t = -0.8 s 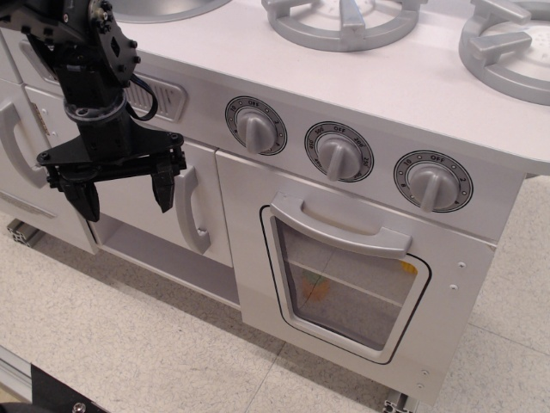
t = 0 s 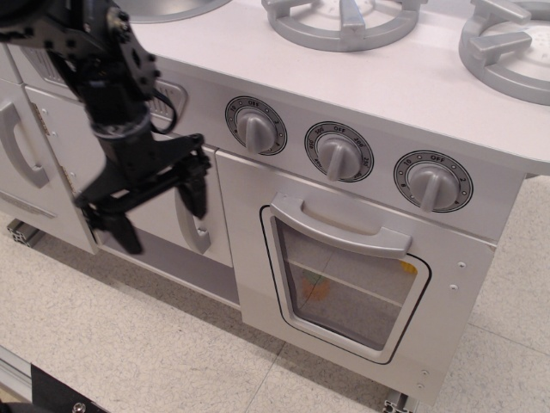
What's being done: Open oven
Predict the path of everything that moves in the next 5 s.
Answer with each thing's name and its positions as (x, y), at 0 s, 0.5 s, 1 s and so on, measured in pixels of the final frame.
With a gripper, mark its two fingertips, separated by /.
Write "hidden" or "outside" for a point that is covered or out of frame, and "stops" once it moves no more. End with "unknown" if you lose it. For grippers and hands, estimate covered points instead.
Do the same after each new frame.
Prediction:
white oven door with window and gray handle: (342, 284) (342, 284) (342, 284) (341, 290) (338, 299) (336, 308) (334, 310) (333, 311) (333, 311) (337, 345) (356, 391)
black robot gripper: (137, 253)/(200, 217) (214, 258)/(263, 210) (269, 264)/(308, 210) (270, 276)/(310, 223) (258, 293)/(301, 240) (239, 294)/(288, 244) (196, 236)/(256, 198) (178, 215)/(242, 191) (176, 218)/(241, 212) (189, 264)/(255, 247) (222, 298)/(292, 275)

